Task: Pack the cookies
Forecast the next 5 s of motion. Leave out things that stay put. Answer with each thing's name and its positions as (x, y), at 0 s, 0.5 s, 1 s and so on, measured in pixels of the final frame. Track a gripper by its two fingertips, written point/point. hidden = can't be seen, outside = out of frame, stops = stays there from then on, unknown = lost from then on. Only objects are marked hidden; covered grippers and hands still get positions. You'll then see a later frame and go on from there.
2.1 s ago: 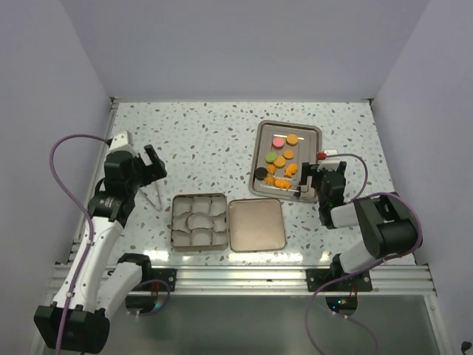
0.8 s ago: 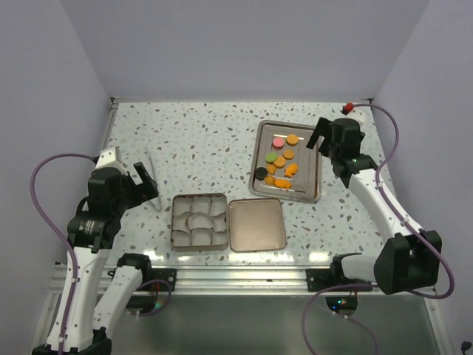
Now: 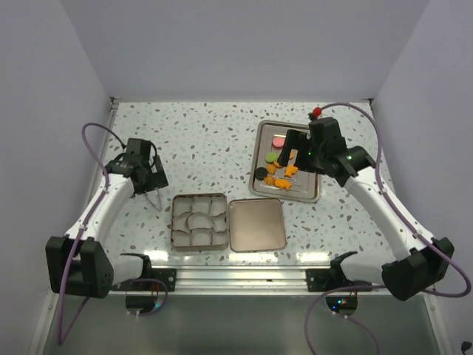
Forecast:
metal tongs: (146, 181) (146, 181) (146, 181) (145, 175) (143, 158) (157, 114) (159, 99) (160, 100) (156, 103) (159, 114) (164, 131)
robot's left gripper: (134, 194)/(160, 186) (131, 192)/(156, 184) (135, 192)/(158, 184) (139, 186)/(152, 180) (141, 169)/(150, 164) (155, 117)/(163, 112) (162, 101)/(165, 97) (163, 104)/(165, 99) (160, 106)/(161, 100) (162, 122)/(168, 107) (151, 119)/(166, 109)
robot's right gripper: (278, 160)/(304, 165) (288, 175)/(315, 178) (286, 177)/(313, 178) (286, 177)/(313, 177) (256, 162)/(276, 166) (205, 133)/(212, 147) (170, 127)/(171, 144) (153, 119)/(152, 130) (145, 130)/(145, 134) (148, 139)/(149, 142) (161, 160)/(163, 162)

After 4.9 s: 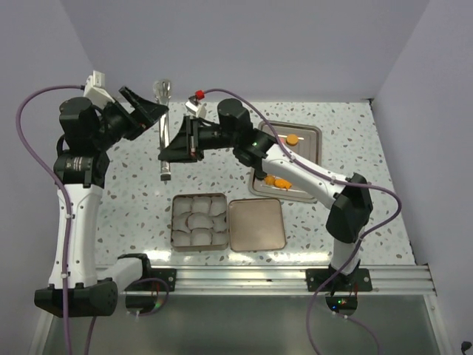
metal tongs: (164, 129) (165, 137) (164, 135) (164, 141) (160, 136) (178, 135) (248, 135) (277, 156) (281, 158) (278, 159) (277, 161)
robot's left gripper: (151, 118)/(166, 107) (168, 122)/(171, 119) (168, 118)/(170, 116) (165, 122)/(165, 120) (158, 118)/(158, 115) (153, 134)/(160, 117) (144, 157)/(159, 141) (147, 173)/(164, 159) (146, 177)/(165, 163) stops
robot's right gripper: (160, 159)/(162, 160) (163, 167)/(165, 168) (159, 163)/(163, 167) (149, 151)/(152, 156) (150, 153)/(152, 156) (165, 149)/(166, 151) (253, 155)/(258, 157) (279, 182)/(290, 182) (277, 174)/(289, 174) (274, 176)/(286, 176) (274, 177)/(280, 177)

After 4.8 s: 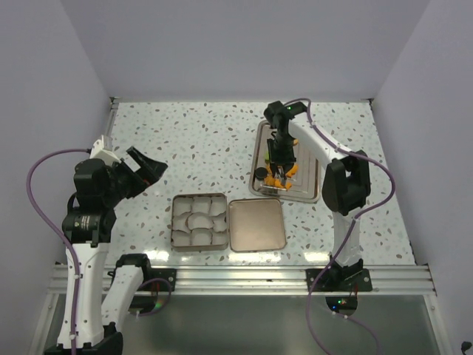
metal tongs: (277, 161) (276, 162) (269, 154) (256, 159) (229, 197) (220, 210) (220, 211) (221, 211) (245, 197) (270, 184) (283, 177)
green round cookie: (271, 156) (271, 156) (260, 143) (242, 145) (211, 185) (202, 198) (202, 200) (206, 204) stops
robot's left gripper: (146, 177)/(165, 164) (145, 178)/(165, 165) (141, 178)/(162, 165) (137, 180)/(158, 166) (136, 183)/(157, 169) stops
robot's right gripper: (274, 177)/(281, 176) (274, 176)/(279, 176) (271, 164)/(276, 164) (244, 183)/(249, 183) (223, 218)/(228, 217) (220, 226)/(225, 225) (220, 227)/(225, 226) (218, 227)/(226, 225) (219, 207)/(228, 206) (270, 185)/(279, 185) (277, 198)/(289, 197)

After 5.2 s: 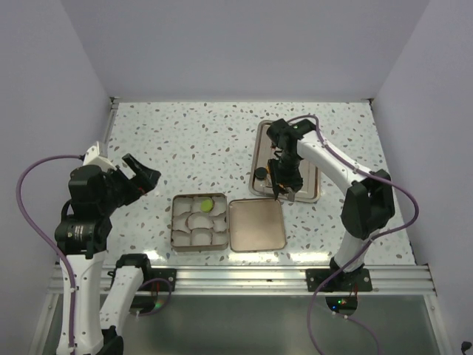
metal tongs: (282, 178) (281, 185) (281, 194) (288, 184) (295, 186) (294, 190) (294, 192) (290, 184) (266, 179) (228, 194) (205, 201)
orange fish-shaped cookie: (282, 183) (282, 183) hidden (282, 183) (282, 183) (283, 182) (283, 181) (280, 177) (251, 169) (210, 187) (189, 204)
robot's right gripper: (277, 198)/(288, 198) (276, 201)/(287, 200) (277, 210)/(289, 209) (279, 196)/(291, 195) (293, 201)/(307, 201) (290, 205)/(305, 205) (290, 207)/(303, 206) (288, 196)/(299, 197) (270, 188)/(281, 189) (223, 205)/(234, 204) (204, 217)/(214, 215)

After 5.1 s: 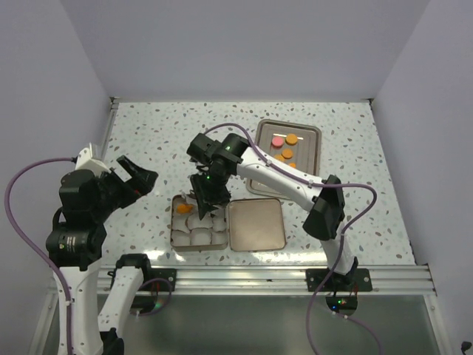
metal tongs: (201, 201) (240, 181) (284, 169) (291, 173) (293, 176) (288, 171) (260, 175) (247, 191) (234, 208) (232, 206) (243, 196)
orange fish-shaped cookie: (290, 169) (290, 169) (290, 169) hidden hidden hidden (251, 163) (237, 179) (222, 196) (218, 200) (217, 204)
robot's right gripper: (201, 217)/(211, 215) (236, 191)/(248, 190) (281, 182)/(296, 183) (285, 185)/(300, 185) (285, 189)/(296, 190) (285, 181)/(294, 182) (252, 190)/(262, 190) (232, 214)/(242, 213) (231, 223)/(241, 221) (228, 218)/(240, 216) (231, 205)/(244, 204)

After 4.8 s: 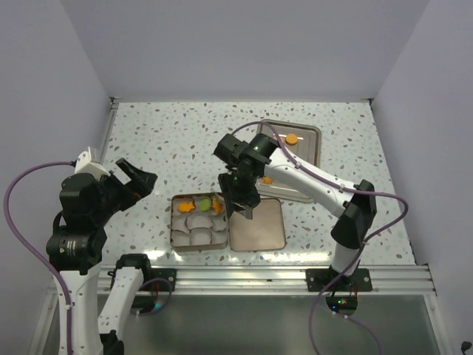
metal tongs: (232, 205) (267, 175) (275, 183) (275, 186) (267, 182) (252, 175) (206, 217) (202, 219) (231, 196) (263, 173) (269, 183)
orange flower-shaped cookie: (268, 179) (268, 179) hidden hidden hidden (236, 162) (192, 207) (187, 220) (196, 220) stops
robot's right gripper: (229, 215)/(243, 213) (261, 185)/(276, 185) (272, 198)/(287, 197) (269, 200)/(283, 199) (272, 200)/(282, 199) (262, 179)/(272, 179) (205, 230)/(215, 227) (191, 236)/(201, 233) (238, 193)/(250, 192) (260, 188)/(273, 187) (267, 199)/(280, 198)

